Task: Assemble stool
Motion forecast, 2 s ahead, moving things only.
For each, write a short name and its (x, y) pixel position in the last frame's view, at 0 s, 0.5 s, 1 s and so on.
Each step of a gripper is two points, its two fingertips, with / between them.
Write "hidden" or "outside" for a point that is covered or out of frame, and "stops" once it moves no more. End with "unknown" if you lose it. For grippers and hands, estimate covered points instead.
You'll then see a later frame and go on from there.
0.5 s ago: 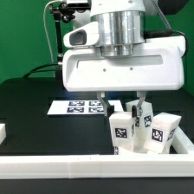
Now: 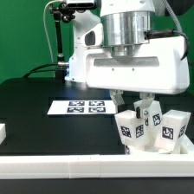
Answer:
white stool leg: (172, 132) (176, 133) (172, 134) stops
white stool leg: (149, 122) (151, 123) (152, 122) stops
gripper: (125, 114)/(140, 117) (131, 114)/(140, 117) (131, 112)/(134, 117) (123, 98)/(129, 103) (121, 93)/(128, 98)

